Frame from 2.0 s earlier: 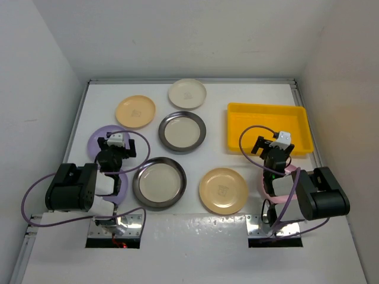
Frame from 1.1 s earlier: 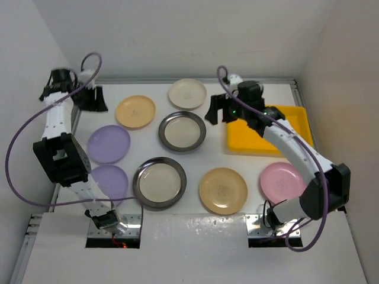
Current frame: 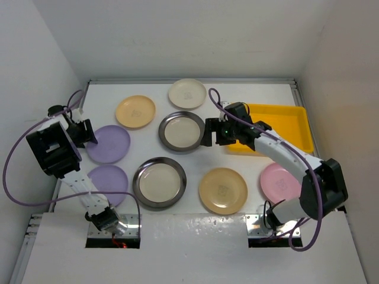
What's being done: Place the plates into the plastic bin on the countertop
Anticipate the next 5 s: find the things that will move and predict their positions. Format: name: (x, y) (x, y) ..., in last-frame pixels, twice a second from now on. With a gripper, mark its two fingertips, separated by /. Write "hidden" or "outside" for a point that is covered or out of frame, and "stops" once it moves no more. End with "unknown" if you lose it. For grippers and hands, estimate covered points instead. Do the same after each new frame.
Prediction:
dark-rimmed metal plate: (182, 131) (182, 131) (180, 129) (238, 125) (263, 123) (264, 125) (264, 125) (264, 125) (264, 125) (264, 125) hidden
dark-rimmed metal plate: (159, 183) (159, 183) (159, 183) (159, 183) (159, 183) (159, 183) (159, 183) (172, 165) (198, 128) (248, 121) (264, 123)
robot's left gripper: (85, 146)/(97, 142) (77, 133)/(90, 130) (77, 129)/(90, 126) (79, 128)/(92, 126) (81, 128)/(94, 125) (81, 128)/(95, 125) (82, 127)/(96, 125) stops
robot's right gripper: (201, 143)/(216, 141) (195, 140)/(207, 143) (198, 134)/(198, 134) (250, 115)/(250, 115) (278, 133)/(278, 133) (277, 121)/(289, 135) (221, 122)/(234, 121) (177, 169)/(183, 167) (198, 147)/(198, 147) (285, 115)/(285, 115) (279, 123)/(285, 133)

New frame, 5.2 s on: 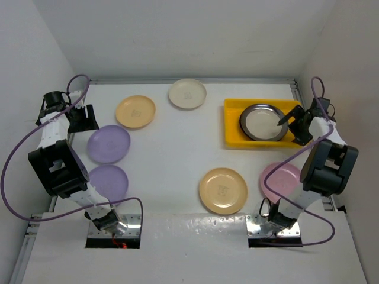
pink plate: (283, 183) (283, 183) (291, 179) (314, 156) (303, 128) (266, 109) (266, 118) (266, 121) (266, 121) (266, 121) hidden
tan plate: (223, 191) (223, 191) (223, 191) (223, 191) (223, 191) (223, 191) (223, 191) (223, 191) (223, 182) (224, 149) (260, 118)
robot's left gripper: (85, 129)/(98, 127) (92, 128)/(105, 127) (96, 127)/(109, 127) (96, 125)/(110, 126) (92, 118)/(107, 118) (89, 120)/(104, 120) (89, 121)/(103, 121) (90, 121)/(104, 121) (95, 118)/(109, 119) (96, 119)/(111, 120) (98, 121)/(112, 122)
robot's right gripper: (281, 126)/(293, 140) (301, 188)/(303, 207) (298, 199)/(298, 204) (307, 194)/(307, 194) (295, 137)/(295, 137) (283, 122)/(283, 122) (283, 130)/(283, 130) (266, 120)/(284, 127) (235, 188)/(248, 187) (239, 159)/(239, 159) (284, 129)/(284, 129)

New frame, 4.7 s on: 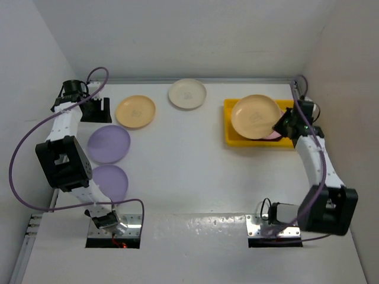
tan plate: (256, 117) (263, 120) (266, 121) (266, 121) (266, 121) (266, 121) (266, 121) (266, 121) (266, 121) (266, 121) hidden
purple plate: (108, 144) (108, 144) (108, 144) (116, 141) (150, 120) (165, 126) (191, 116) (257, 111) (268, 118) stops
purple plate: (104, 186) (104, 186) (104, 186) (104, 186) (104, 186) (104, 186) (104, 186) (104, 186) (105, 186) (114, 179) (138, 148)
robot's left gripper: (97, 120)/(111, 121) (97, 123)/(111, 123) (86, 137)/(101, 136) (97, 139)/(97, 139) (128, 104)/(128, 104) (149, 113)/(149, 113) (143, 110)/(155, 118) (101, 139)/(116, 146) (93, 167)/(108, 173) (98, 177)/(98, 177) (132, 123)/(132, 123)
robot's right gripper: (274, 127)/(274, 127) (284, 125)/(287, 128) (275, 121)/(291, 130) (247, 118)/(265, 120) (203, 122)/(221, 118) (185, 122)/(197, 119) (200, 121)/(200, 121) (285, 122)/(285, 122) (277, 124)/(290, 135) (267, 114)/(283, 120) (188, 126)/(204, 121)

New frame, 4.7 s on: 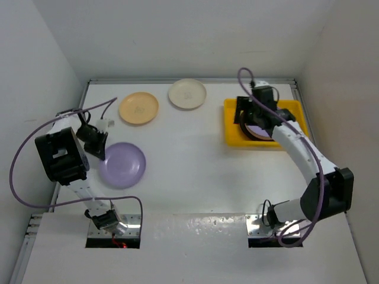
purple plate: (122, 165) (151, 135) (188, 114) (230, 101) (274, 113) (266, 119) stops
cream plate: (187, 93) (187, 93) (187, 93) (187, 93) (187, 93) (187, 93) (187, 93) (186, 92) (187, 91) (217, 87) (266, 113)
robot's left gripper: (105, 158)/(105, 158) (144, 115)/(144, 115) (147, 115)/(148, 115) (133, 105)/(147, 111) (121, 108)/(137, 113) (119, 109)/(136, 113) (114, 112)/(131, 115) (106, 116)/(123, 117) (102, 116)/(119, 117) (88, 90)/(107, 94) (104, 110)/(121, 112)
robot's right gripper: (235, 118)/(252, 119) (178, 121)/(190, 118) (185, 122)/(185, 122) (234, 112)/(234, 112) (285, 126)/(286, 128) (270, 119)/(286, 127) (206, 89)/(217, 97) (198, 98)/(203, 105) (199, 104)/(199, 104) (254, 91)/(254, 91) (283, 124)/(283, 124)

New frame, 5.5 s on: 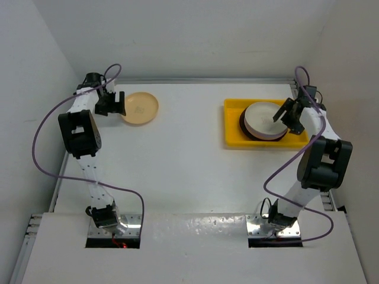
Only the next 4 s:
tan plate: (139, 108) (145, 115) (160, 128) (167, 131) (197, 126) (265, 113) (267, 117) stops
robot's left gripper: (109, 115)/(125, 114) (128, 111)/(128, 111) (151, 114)/(151, 114) (155, 118)/(155, 118) (145, 111)/(157, 117) (130, 110)/(143, 113) (129, 110)/(143, 114) (129, 117)/(143, 120) (133, 127)/(146, 131)
robot's right gripper: (276, 121)/(289, 131) (269, 110)/(286, 117) (194, 116)/(209, 113) (186, 123)/(190, 122) (216, 119)/(216, 119) (289, 121)/(289, 121) (282, 118)/(293, 129) (289, 143)/(302, 160) (273, 169)/(285, 187)

